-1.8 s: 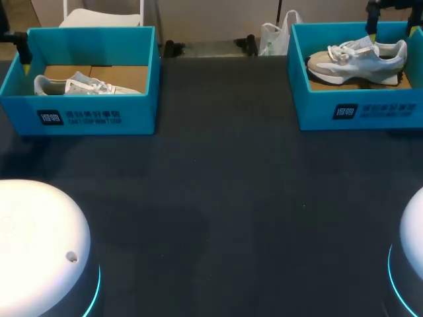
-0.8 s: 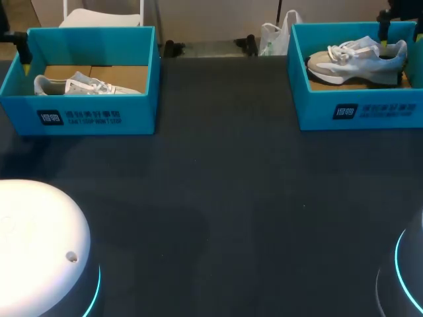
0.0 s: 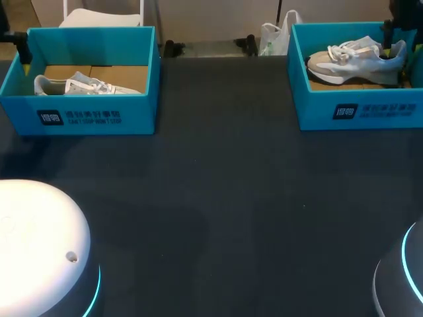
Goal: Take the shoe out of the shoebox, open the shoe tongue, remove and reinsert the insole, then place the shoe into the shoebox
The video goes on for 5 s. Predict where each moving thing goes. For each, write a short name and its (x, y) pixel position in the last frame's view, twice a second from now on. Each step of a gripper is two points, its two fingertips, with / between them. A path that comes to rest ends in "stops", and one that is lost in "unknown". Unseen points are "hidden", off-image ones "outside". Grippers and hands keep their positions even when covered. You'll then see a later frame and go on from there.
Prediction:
white and beige sneaker: (358, 63) (358, 63) (358, 62) (357, 62) (357, 62) (356, 62) (356, 62) (354, 62) (358, 50) (364, 32) (360, 25)
robot's right gripper: (389, 56)/(412, 52) (389, 61)/(411, 58) (386, 67)/(407, 64) (388, 69)/(405, 67) (383, 68)/(408, 66) (383, 69)/(409, 67) (387, 70)/(403, 70) (393, 69)/(399, 69) (404, 51)/(410, 51) (415, 31)/(421, 30) (412, 24)/(418, 24)

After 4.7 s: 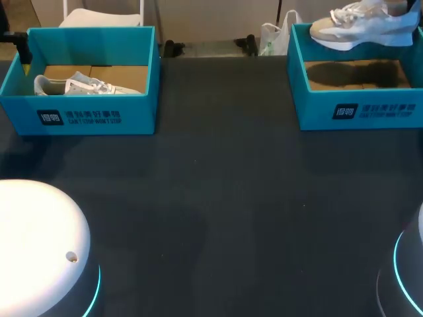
white and beige sneaker: (366, 26) (356, 24) (346, 34) (336, 44) (327, 65) (312, 106) (311, 114) (265, 165) (246, 186) (234, 198) (224, 208)
robot's right gripper: (416, 26)/(422, 25) (409, 25)/(416, 25) (393, 34)/(400, 33) (393, 36)/(400, 35) (386, 64)/(394, 64) (372, 104)/(379, 103) (371, 110)/(379, 109) (321, 159)/(328, 158) (309, 171)/(316, 171) (295, 193)/(302, 193) (285, 199)/(292, 199)

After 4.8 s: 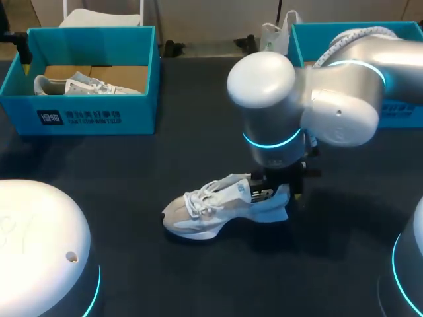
robot's right gripper: (287, 198)/(294, 197) (282, 200)/(289, 200) (281, 201)/(288, 200) (283, 203)/(292, 202) (265, 194)/(300, 194) (280, 181)/(316, 180) (308, 171)/(341, 169) (325, 173)/(345, 167) (329, 174)/(332, 163) (332, 182)/(337, 162) (332, 189)/(337, 165)

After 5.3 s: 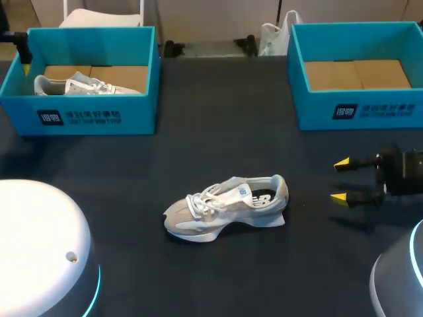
robot's right gripper: (332, 198)/(335, 171) (321, 206)/(322, 177) (304, 209)/(302, 180) (297, 209)/(292, 180) (289, 212)/(282, 183) (285, 214)/(276, 185) (278, 215)/(268, 186) (270, 217)/(261, 189) (265, 219)/(256, 191) (262, 219)/(256, 194) (266, 222)/(265, 197)

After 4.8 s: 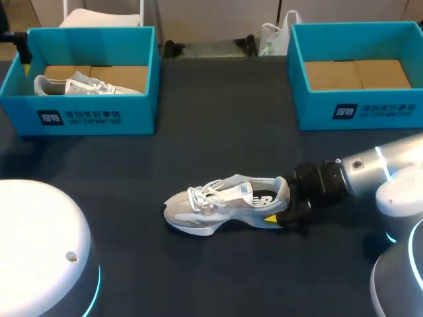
robot's left gripper: (25, 73)/outside (25, 73)/outside (25, 73)/outside (28, 73)/outside (42, 82)/(4, 96) (62, 99)/(37, 120) (66, 107)/(62, 132) (100, 131)/(120, 152) (104, 139)/(138, 147) (144, 164)/(184, 157) (152, 171)/(192, 162)
robot's right gripper: (264, 221)/(260, 195) (270, 224)/(268, 198) stops

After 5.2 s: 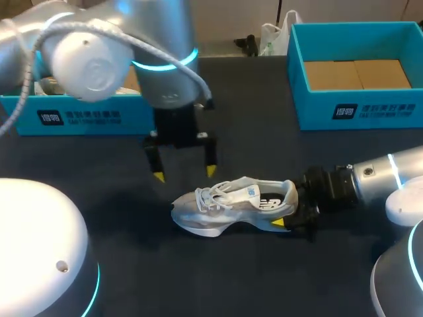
robot's left gripper: (166, 178)/(206, 173) (202, 178)/(242, 175) (216, 183)/(254, 182) (230, 187)/(266, 189) (231, 192)/(265, 197) (226, 193)/(258, 201) (227, 191)/(252, 198) (233, 189)/(244, 193) (231, 185)/(233, 185) (208, 185)/(210, 185) (186, 189)/(188, 189)

